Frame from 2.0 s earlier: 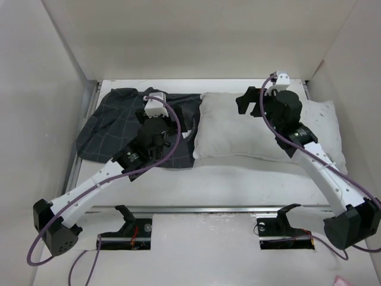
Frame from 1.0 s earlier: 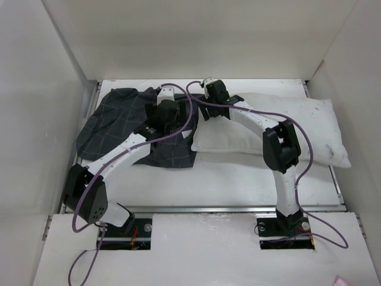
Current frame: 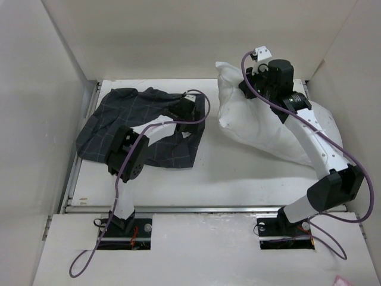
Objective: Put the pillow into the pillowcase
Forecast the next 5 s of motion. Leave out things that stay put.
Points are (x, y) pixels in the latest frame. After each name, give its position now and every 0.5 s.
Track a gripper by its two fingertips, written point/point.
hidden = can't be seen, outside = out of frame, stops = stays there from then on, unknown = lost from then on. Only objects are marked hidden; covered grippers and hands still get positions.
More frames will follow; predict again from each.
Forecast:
white pillow: (278, 121) (278, 121) (279, 121) (279, 122) (280, 123) (280, 123) (280, 124) (277, 129) (267, 129) (264, 131) (266, 135)
robot's left gripper: (175, 125)/(192, 129) (178, 132)/(180, 133) (182, 117)/(187, 118) (181, 110)/(195, 113) (179, 114)/(191, 117) (182, 114)/(192, 116) (184, 110)/(186, 110) (183, 94)/(184, 94) (184, 98)/(186, 98) (174, 87)/(175, 87) (175, 90)/(176, 90)
robot's right gripper: (241, 84)/(241, 84) (242, 86)/(242, 86) (244, 88)/(244, 88) (245, 91)/(245, 91) (244, 92)/(244, 92) (244, 92)/(244, 92) (243, 93)/(243, 93) (232, 108)/(232, 108) (201, 126)/(201, 126) (201, 122)/(201, 122) (204, 119)/(204, 119)

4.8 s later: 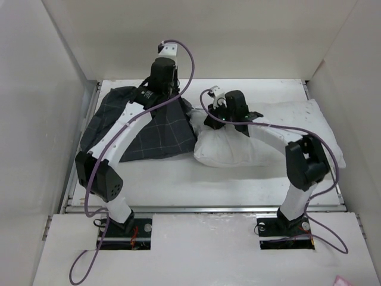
white pillow: (267, 134) (264, 137) (255, 130) (250, 122) (247, 122) (243, 119) (240, 111) (242, 110) (242, 111) (243, 110) (244, 107)
robot's left gripper: (170, 79)/(172, 80) (176, 94)/(177, 94) (180, 96)/(181, 96) (177, 109)/(178, 109) (181, 107)/(182, 107) (187, 105)/(188, 105) (185, 121)/(186, 122) (180, 124)/(181, 125) (179, 121)/(180, 121) (177, 120)/(178, 120) (175, 120)/(176, 120)
robot's right gripper: (205, 122)/(205, 122) (202, 132)/(202, 132) (189, 142)/(189, 142) (193, 101)/(193, 101) (182, 117)/(182, 117) (176, 118)/(176, 118) (183, 94)/(183, 94) (186, 90)/(191, 88) (205, 107)/(220, 96) (185, 150)/(196, 132) (191, 127)/(191, 127)

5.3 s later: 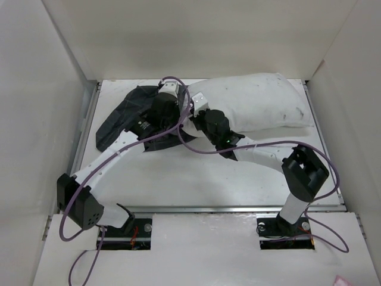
white pillow: (244, 105) (237, 104) (229, 108) (224, 110) (221, 112) (227, 114) (257, 130) (260, 141) (261, 143) (257, 141) (244, 137)
dark checked pillowcase: (142, 119) (141, 121) (134, 124) (129, 125) (127, 125) (133, 121) (155, 115) (159, 117) (159, 117) (159, 115) (156, 121)
robot's left gripper: (178, 118)/(180, 118) (182, 116)/(183, 116) (176, 111)/(178, 111) (159, 112)/(184, 110) (155, 141)/(177, 135) (173, 130)/(174, 129) (196, 132)/(197, 132) (182, 124)/(197, 125) (186, 140)/(187, 140) (194, 122)/(195, 122) (211, 101)/(213, 102)
robot's right gripper: (194, 110)/(194, 110) (177, 105)/(177, 105) (161, 117)/(161, 117) (161, 127)/(170, 116) (190, 96)/(205, 87) (201, 100)/(201, 100) (229, 114)/(229, 114) (207, 138)/(220, 123) (207, 135)/(211, 130) (204, 113)/(204, 113) (193, 102)/(193, 102)

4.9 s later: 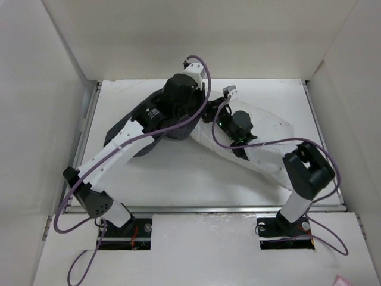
white pillow: (244, 137) (244, 138) (259, 129) (266, 130) (285, 122) (289, 122) (289, 122) (283, 122) (271, 123) (255, 132) (239, 150)
dark checked pillowcase: (155, 120) (162, 122) (165, 133) (175, 142) (189, 136) (192, 134) (192, 134) (188, 131) (182, 124) (174, 116) (166, 113)
robot's left gripper: (207, 104)/(208, 104) (218, 109)/(219, 109) (190, 123)/(212, 126) (189, 98)/(212, 103) (195, 95)/(213, 98) (211, 94)/(226, 97) (219, 94)/(235, 98) (225, 96)/(236, 99) (226, 96)/(227, 97) (224, 70)/(225, 71) (207, 103)/(208, 104)
robot's right gripper: (195, 101)/(195, 101) (192, 102)/(193, 101) (197, 111)/(209, 103) (217, 125)/(235, 119) (251, 126)/(273, 125) (243, 109)/(266, 107) (252, 95)/(275, 96) (264, 95)/(285, 97) (252, 102)/(252, 102) (237, 97)/(237, 97) (219, 118)/(226, 111)

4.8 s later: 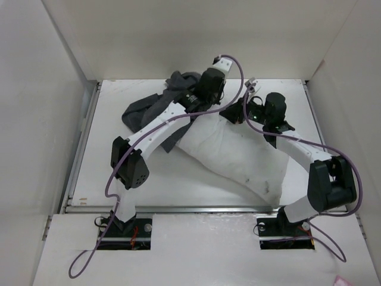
white pillow: (237, 149) (242, 153) (241, 157) (239, 159) (240, 158) (241, 157) (242, 158) (243, 158) (245, 158) (256, 160) (257, 163)
dark checked pillowcase: (167, 110) (166, 120) (164, 126) (162, 130) (162, 130) (162, 129) (165, 124) (171, 116) (177, 108) (205, 96) (206, 100)
robot's left gripper: (215, 92)/(216, 92) (205, 102)/(206, 103) (204, 107)/(206, 107) (206, 96)/(207, 97) (201, 100)/(214, 104) (200, 107)/(209, 111) (206, 103)/(207, 103) (218, 97)/(219, 98) (230, 114)/(231, 115) (234, 124)/(235, 125) (247, 132)/(248, 133)
robot's right gripper: (219, 112)/(222, 109) (231, 97)/(240, 80) (219, 128)/(218, 119) (213, 127)/(213, 127) (217, 120)/(217, 120) (216, 118)/(216, 118) (210, 116)/(210, 116) (211, 102)/(211, 102) (214, 99)/(214, 99) (239, 89)/(239, 89) (242, 96)/(246, 102)

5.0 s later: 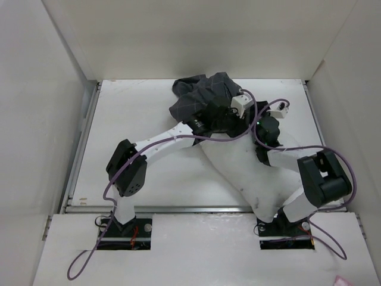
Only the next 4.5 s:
white pillow: (257, 163) (257, 160) (261, 155) (262, 156) (260, 156) (258, 154) (259, 135) (251, 122) (248, 116) (247, 125)
dark checked pillowcase: (206, 100) (204, 101) (212, 97) (212, 97) (211, 96) (210, 93) (165, 100) (160, 130) (160, 147) (162, 155)
robot's left gripper: (247, 132)/(248, 133) (232, 128)/(248, 141) (172, 122)/(194, 123) (163, 140)/(183, 137) (177, 134)/(195, 132) (189, 126)/(190, 126) (210, 114)/(211, 114) (219, 136)/(221, 137) (203, 130)/(222, 136) (179, 111)/(203, 115)
robot's right gripper: (242, 96)/(246, 102) (248, 100)/(264, 110) (243, 112)/(265, 110) (209, 142)/(225, 129) (220, 135)/(220, 135) (216, 128)/(216, 128) (217, 92)/(217, 92) (212, 102)/(212, 102) (205, 107)/(225, 109) (227, 99)/(246, 102)

